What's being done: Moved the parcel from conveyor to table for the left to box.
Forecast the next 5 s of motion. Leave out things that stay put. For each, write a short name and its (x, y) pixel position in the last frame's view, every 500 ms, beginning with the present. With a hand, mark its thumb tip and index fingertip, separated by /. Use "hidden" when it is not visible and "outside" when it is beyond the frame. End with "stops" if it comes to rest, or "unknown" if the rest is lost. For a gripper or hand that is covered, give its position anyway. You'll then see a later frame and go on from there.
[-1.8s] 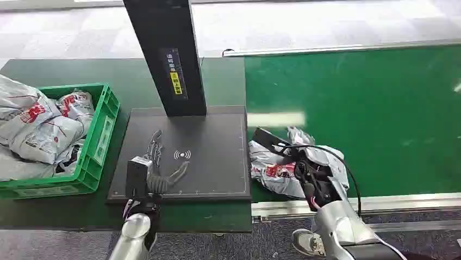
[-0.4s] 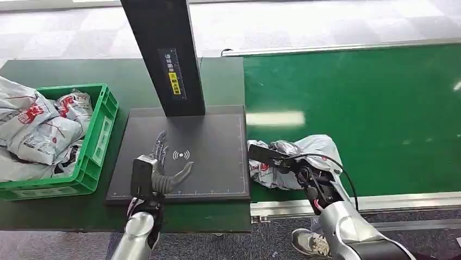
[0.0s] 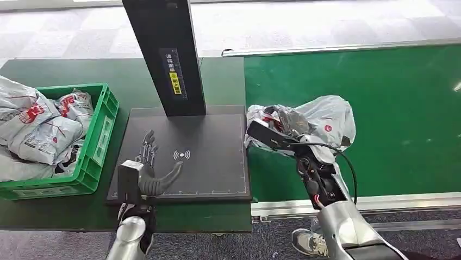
white plastic parcel with red print: (305, 127) (247, 138) (250, 137) (257, 140) (278, 150) (293, 159) (296, 165) (298, 169) (292, 138) (249, 99) (214, 121)
left robot hand: (181, 162)/(152, 131) (166, 157)/(132, 129) (156, 152)/(119, 130) (152, 151)/(115, 132) (160, 154)/(126, 133) (168, 156)/(136, 133) (174, 153)/(144, 129) (175, 153)/(146, 129) (164, 159)/(132, 136) (144, 156)/(108, 137) (133, 150)/(97, 137)
right robot hand: (268, 122)/(272, 108) (277, 102)/(271, 88) (250, 109)/(242, 93) (240, 123)/(234, 108) (256, 139)/(253, 124) (268, 151)/(266, 136) (273, 161)/(272, 147) (276, 166)/(276, 153) (274, 132)/(274, 118) (242, 96)/(239, 79) (206, 120)/(201, 105)

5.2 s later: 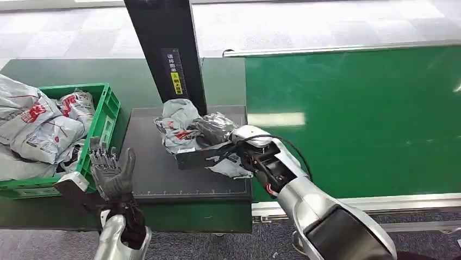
white plastic parcel with red print: (207, 140) (225, 143) (223, 145) (222, 147) (222, 147) (222, 147) (221, 147) (218, 151) (216, 154) (208, 136) (181, 118)
left robot hand: (130, 149)/(95, 137) (138, 147)/(104, 134) (147, 146)/(113, 130) (158, 143)/(124, 123) (176, 132)/(143, 102) (188, 125)/(158, 89) (194, 127)/(170, 91) (198, 136)/(191, 113) (199, 143)/(194, 124) (187, 141)/(183, 116) (156, 130)/(140, 109)
right robot hand: (194, 138)/(189, 126) (212, 141)/(199, 108) (225, 122)/(226, 90) (236, 110)/(246, 78) (232, 121)/(243, 89) (229, 129)/(240, 96) (227, 132)/(236, 97) (225, 135)/(236, 96) (225, 139)/(236, 96) (230, 140)/(240, 97) (246, 134)/(266, 97)

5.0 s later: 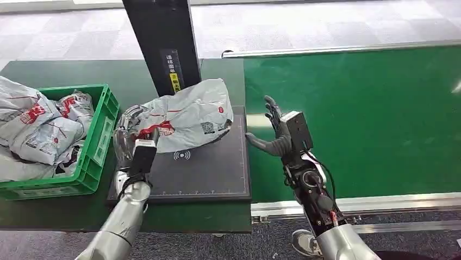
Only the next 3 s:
white plastic parcel with red print: (181, 118) (72, 115) (50, 130) (50, 133) (50, 133) (48, 134) (45, 140)
left robot hand: (156, 130)/(140, 109) (38, 134)/(6, 128) (28, 151)/(4, 143) (41, 155)/(16, 136) (43, 169)/(9, 156) (55, 149)/(11, 164) (156, 147)/(121, 124)
right robot hand: (246, 134)/(266, 97) (248, 144)/(265, 107) (247, 150)/(263, 112) (245, 151)/(260, 113) (243, 147)/(258, 107) (240, 143)/(255, 103) (246, 135)/(262, 101)

